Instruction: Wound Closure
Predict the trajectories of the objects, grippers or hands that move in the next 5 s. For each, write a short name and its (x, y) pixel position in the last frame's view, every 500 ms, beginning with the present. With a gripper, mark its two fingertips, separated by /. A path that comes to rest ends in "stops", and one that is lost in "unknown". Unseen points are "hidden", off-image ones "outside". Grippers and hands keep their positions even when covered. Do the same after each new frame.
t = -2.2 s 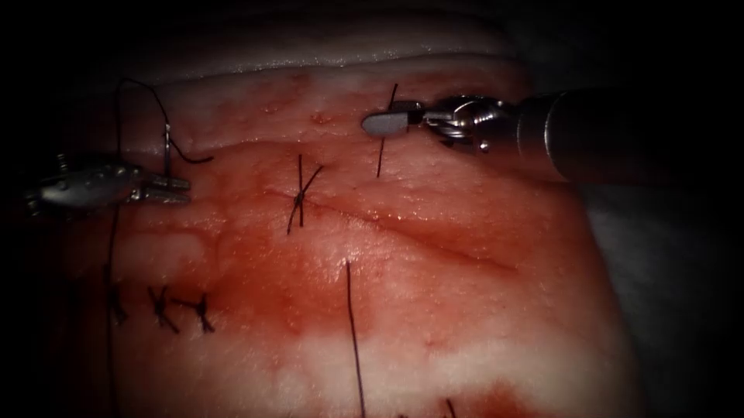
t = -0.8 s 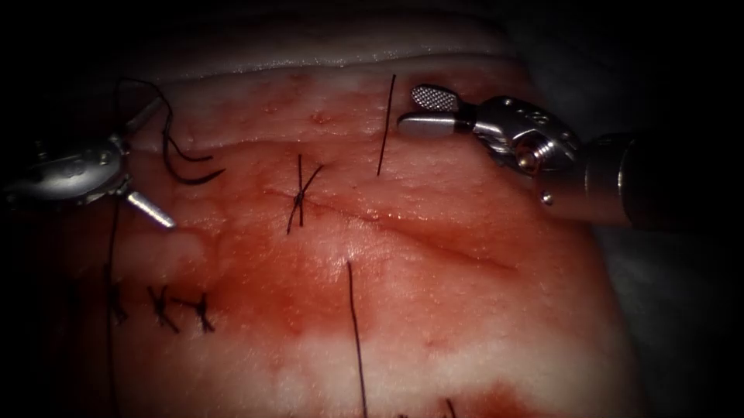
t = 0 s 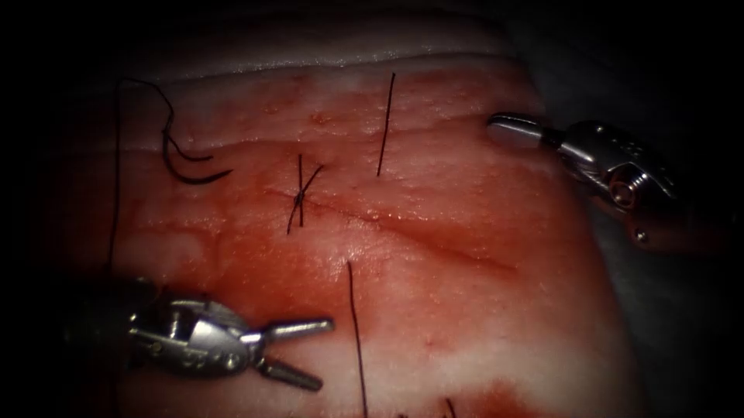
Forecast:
left gripper: (332, 324)/(321, 385) (369, 345)/(346, 416) (402, 389)/(399, 404) (385, 322)/(382, 337) (375, 294)/(372, 307) (370, 283)/(368, 296) (364, 252)/(355, 317) (369, 240)/(352, 355) (400, 319)/(389, 361) (384, 360)/(377, 386) (368, 402)/(365, 412)
right gripper: (487, 124)/(489, 118) (486, 138)/(488, 134) (484, 147)/(486, 142) (420, 262)/(414, 207) (353, 273)/(344, 206) (322, 248)/(323, 200) (320, 223)/(322, 213) (337, 201)/(338, 193) (353, 164)/(356, 157) stops

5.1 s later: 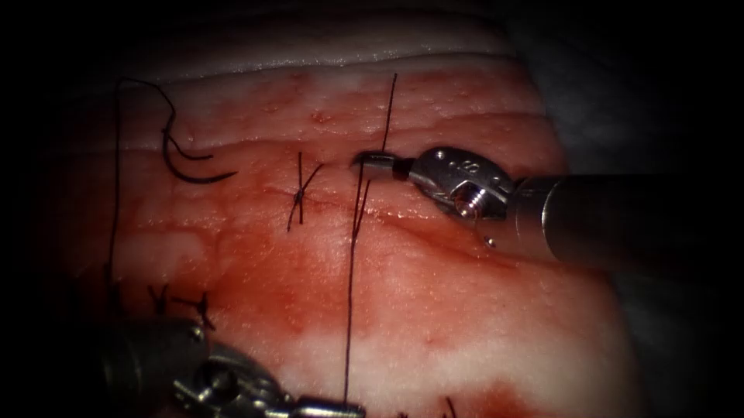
black suture thread: (238, 231) (231, 228) (213, 220) (199, 214) (198, 214) (201, 212) (210, 205) (217, 206) (223, 212) (228, 218) (232, 221)
left gripper: (365, 410)/(363, 416) outside (191, 322)/(189, 335) (114, 270)/(114, 282) (111, 270)/(111, 282) (125, 259)/(124, 272) (184, 205)/(183, 219) (226, 196)/(223, 210) (256, 218)/(252, 232) (286, 239)/(281, 254) (315, 195)/(311, 211)
right gripper: (353, 163)/(356, 156) (353, 170)/(355, 163) (351, 210)/(355, 184) (367, 226)/(373, 170) (354, 165)/(358, 127) (296, 127)/(298, 119) (263, 161)/(265, 151) (255, 176)/(259, 158) (264, 180)/(271, 148) (273, 184)/(282, 139) (280, 213)/(285, 165)

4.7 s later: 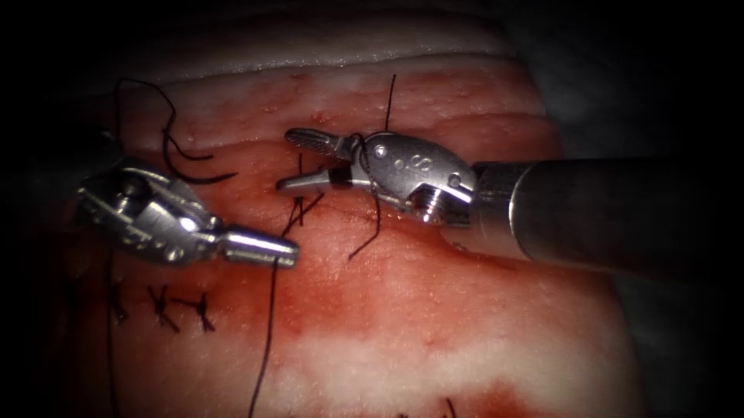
black suture thread: (230, 221) (233, 221) (233, 221) (235, 224) (240, 230) (246, 232) (249, 228) (248, 222) (245, 218) (241, 220) (241, 223)
left gripper: (298, 247)/(293, 262) (327, 160)/(323, 176) (332, 116)/(328, 130) (314, 148)/(309, 161) (321, 226)/(316, 237) (342, 251)/(338, 263) (358, 218)/(353, 230) (373, 176)/(369, 188) (382, 152)/(379, 162) (373, 152)/(369, 162) (351, 153)/(348, 165)
right gripper: (277, 186)/(287, 135) (282, 231)/(284, 184) (285, 260)/(279, 206) (301, 226)/(296, 172) (321, 199)/(319, 157) (335, 176)/(346, 147) (359, 153)/(375, 133) (365, 139)/(389, 117) (355, 129)/(387, 104) (343, 128)/(369, 109) (352, 142)/(357, 134)

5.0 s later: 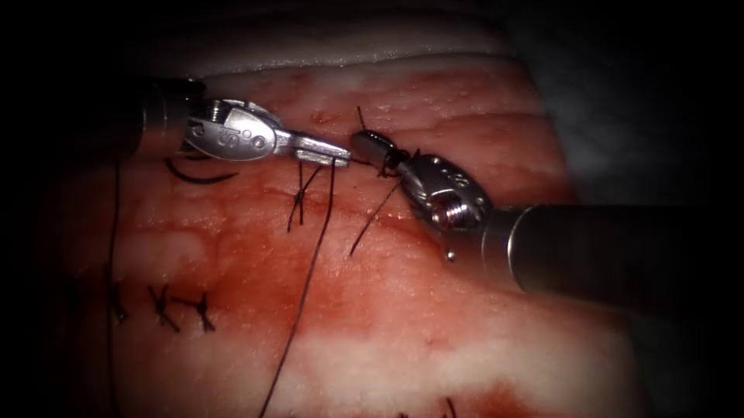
black suture thread: (241, 223) (232, 217) (237, 213) (235, 206) (233, 204) (233, 203) (237, 195) (239, 190) (243, 194) (242, 229) (242, 252)
left gripper: (351, 153)/(348, 165) (355, 101)/(352, 111) (383, 46)/(381, 56) (394, 12)/(391, 22) (394, 3)/(390, 13) (393, 3)/(389, 13) outside outside (359, 0)/(357, 5) (331, 82)/(328, 93) (321, 137)/(317, 150)
right gripper: (352, 142)/(357, 134) (343, 182)/(350, 175) (338, 223)/(347, 216) (344, 232)/(353, 226) (338, 224)/(349, 219) (334, 231)/(344, 226) (337, 240)/(348, 236) (338, 247)/(350, 242) (336, 257)/(347, 252) (317, 240)/(327, 232) (311, 230)/(318, 224)

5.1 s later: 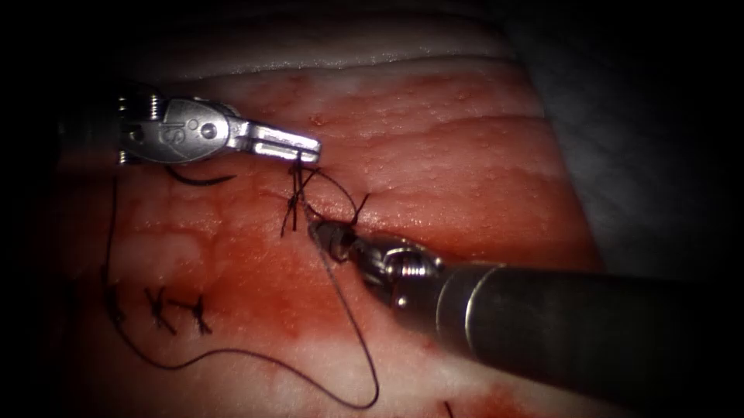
curved suture needle: (184, 173) (184, 173) (184, 175) (184, 175) (184, 175) (191, 180) (202, 186) stops
black suture thread: (242, 255) (244, 258) (248, 233) (257, 216) (251, 186) (260, 175) (266, 173) (270, 176) (268, 188) (250, 200) (236, 217)
left gripper: (320, 145)/(316, 159) (327, 150)/(324, 164) (346, 80)/(344, 94) (394, 34)/(392, 46) outside outside outside outside outside (285, 56)/(276, 66) (209, 133)/(199, 146)
right gripper: (310, 229)/(317, 223) (320, 249)/(325, 242) (329, 264)/(336, 257) (324, 274)/(335, 267) (321, 302)/(331, 296) (322, 294)/(334, 288) (313, 261)/(324, 254) (302, 278)/(320, 265) (278, 332)/(323, 286) (346, 308)/(381, 260) (380, 256)/(392, 229)

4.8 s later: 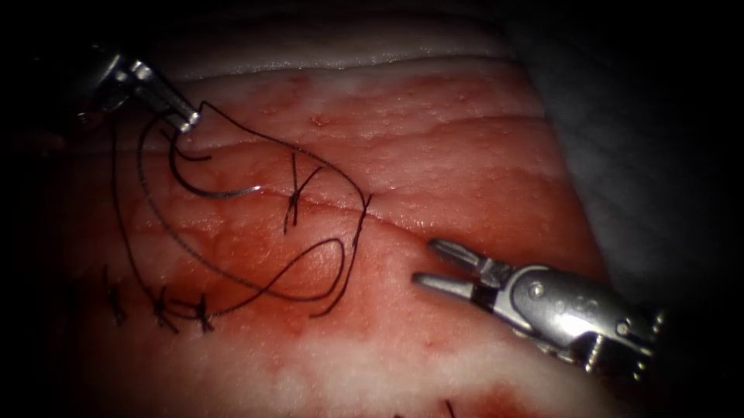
black suture thread: (234, 211) (239, 226) (242, 244) (248, 251) (257, 233) (261, 214) (258, 209) (259, 208) (251, 207) (251, 224) (251, 229)
left gripper: (199, 116)/(188, 128) (224, 158)/(214, 174) (257, 218)/(247, 238) (276, 247)/(266, 267) (295, 196)/(289, 213) (307, 128)/(304, 141) (302, 100)/(298, 111) (305, 103)/(300, 114) (302, 95)/(296, 106) (276, 153)/(269, 163) (220, 206)/(208, 217)
right gripper: (414, 279)/(430, 244) (328, 222)/(335, 206) (249, 193)/(252, 185) (212, 164)/(214, 154) (260, 132)/(262, 121) (321, 161)/(319, 151) (341, 230)/(337, 221) (357, 230)/(352, 221) (310, 226)/(306, 216) (342, 276)/(336, 267) (361, 274)/(355, 264)

